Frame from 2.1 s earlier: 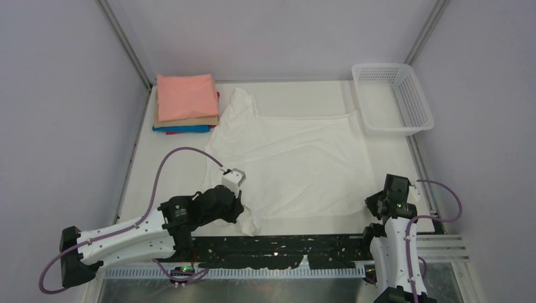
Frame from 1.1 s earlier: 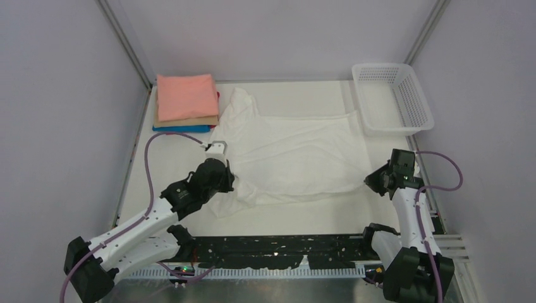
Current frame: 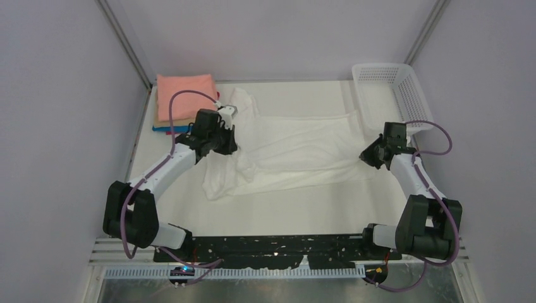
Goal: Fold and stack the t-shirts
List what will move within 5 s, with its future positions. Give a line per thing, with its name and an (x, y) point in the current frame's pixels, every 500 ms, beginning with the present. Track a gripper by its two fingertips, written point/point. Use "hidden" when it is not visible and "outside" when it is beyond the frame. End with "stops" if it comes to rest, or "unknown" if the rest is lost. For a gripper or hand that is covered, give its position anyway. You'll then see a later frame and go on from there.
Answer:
robot's left gripper: (237, 148)/(237, 148) (239, 139)/(240, 140) (226, 133)/(246, 135) (224, 150)/(245, 149) (224, 165)/(244, 167) (225, 161)/(226, 161) (218, 158)/(221, 158) (215, 149)/(238, 145) (234, 150)/(252, 145) (240, 149)/(249, 146) (254, 142)/(255, 142)
robot's right gripper: (361, 156)/(362, 157) (362, 153)/(362, 154) (359, 144)/(371, 158) (338, 146)/(357, 158) (327, 159)/(347, 168) stops

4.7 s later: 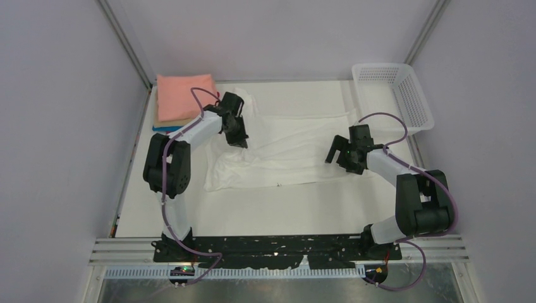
white t-shirt: (284, 147) (284, 147) (284, 147) (284, 147) (284, 148) (283, 160) (283, 172) (281, 182) (279, 188) stops
robot's left gripper: (246, 146)/(247, 146) (264, 138)/(264, 138) (264, 133)/(276, 132) (243, 135)/(266, 135) (237, 170)/(258, 166) (236, 181)/(256, 176) (235, 196)/(255, 190) (229, 215)/(250, 208) (208, 170)/(232, 162) (214, 113)/(237, 107) (221, 121)/(242, 116)
robot's right gripper: (326, 161)/(346, 169) (326, 161)/(346, 169) (326, 161)/(346, 169) (329, 158)/(349, 166) (325, 163)/(345, 171) (328, 181)/(348, 191) (330, 194)/(350, 204) (329, 200)/(349, 210) (340, 155)/(362, 165) (339, 135)/(361, 145) (337, 135)/(358, 144)

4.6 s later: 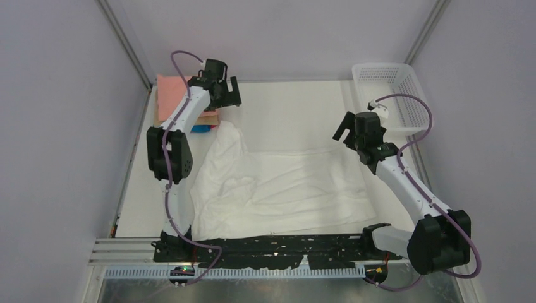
white t-shirt: (278, 190) (278, 190) (278, 190) (278, 190) (278, 190) (278, 190) (278, 190) (278, 190) (279, 192) (280, 194) (285, 200)
robot's left gripper: (217, 109)/(239, 104) (221, 124)/(241, 118) (213, 127)/(233, 121) (217, 128)/(232, 122) (225, 130)/(227, 129) (226, 129)/(226, 129) (226, 129)/(227, 129) (226, 131)/(227, 131) (224, 144)/(225, 144) (220, 156)/(220, 155) (205, 171)/(206, 171)
robot's right gripper: (338, 132)/(360, 142) (337, 135)/(358, 144) (335, 139)/(357, 148) (335, 140)/(357, 148) (337, 138)/(359, 147) (336, 131)/(356, 137) (344, 139)/(355, 142) (349, 140)/(350, 140) (348, 140)/(349, 140) (352, 143)/(353, 143) (359, 142)/(360, 142)

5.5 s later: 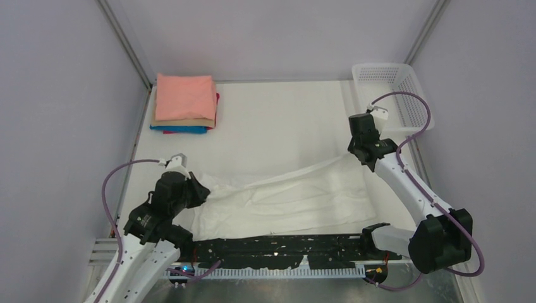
white t-shirt: (289, 203) (284, 204) (281, 205) (281, 205) (281, 205) (281, 205) (288, 198) (290, 185) (288, 178) stops
robot's left gripper: (207, 190)/(208, 190) (209, 209)/(210, 208) (203, 218)/(216, 211) (211, 206)/(233, 198) (233, 225)/(255, 230) (223, 203)/(247, 199) (241, 184)/(262, 175) (267, 125)/(286, 116) (266, 122)/(283, 112) (250, 132)/(271, 125) (263, 150)/(283, 143)
robot's right gripper: (358, 146)/(359, 146) (359, 158)/(360, 159) (359, 177)/(370, 182) (340, 166)/(362, 175) (328, 163)/(349, 170) (322, 169)/(343, 173) (314, 183)/(335, 186) (311, 179)/(332, 183) (286, 206)/(304, 201) (307, 199)/(330, 197) (300, 207)/(320, 206)

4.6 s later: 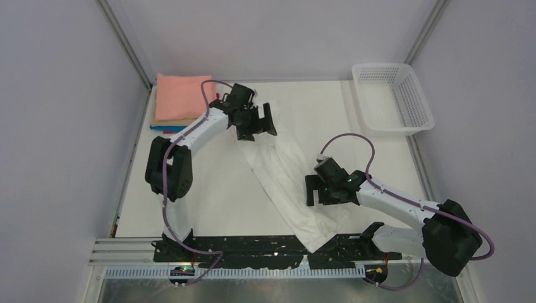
white t-shirt: (289, 177) (286, 175) (279, 168) (271, 160) (266, 156) (266, 156) (266, 156) (266, 153) (266, 147) (265, 142) (265, 139)
robot's left gripper: (255, 140)/(276, 134) (263, 147)/(283, 139) (252, 127)/(270, 117) (257, 120)/(272, 110) (246, 127)/(267, 124) (230, 219)/(251, 219) (249, 220)/(258, 221) (249, 228)/(250, 228) (250, 215)/(250, 215) (248, 160)/(249, 160) (244, 142)/(244, 142)
robot's right gripper: (307, 203)/(330, 201) (297, 208)/(317, 206) (273, 198)/(292, 196) (284, 208)/(303, 207) (292, 202)/(312, 201) (294, 211)/(311, 210) (295, 217)/(302, 217) (303, 226)/(304, 226) (296, 210)/(296, 210) (289, 156)/(290, 156) (286, 134)/(287, 134)

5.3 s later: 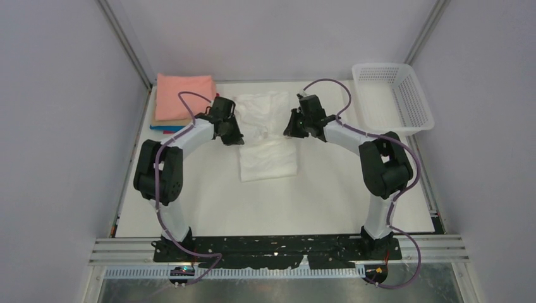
white t-shirt: (265, 136) (265, 136) (265, 136) (265, 136) (265, 136) (265, 136) (265, 136) (265, 136) (265, 136) (264, 149) (264, 162)
robot's left gripper: (241, 142)/(242, 142) (223, 150)/(244, 140) (221, 186)/(242, 178) (221, 186)/(242, 178) (222, 186)/(242, 177) (220, 189)/(241, 180) (225, 187)/(244, 178) (246, 180)/(248, 179) (247, 180)/(247, 180) (245, 181)/(245, 180) (231, 191)/(231, 191)
robot's right gripper: (285, 133)/(286, 133) (284, 130)/(303, 133) (254, 147)/(273, 145) (248, 124)/(267, 123) (256, 132)/(276, 130) (248, 144)/(266, 142) (255, 120)/(275, 118) (286, 160)/(307, 160) (288, 169)/(303, 170) (291, 177)/(292, 177) (289, 197)/(289, 197)

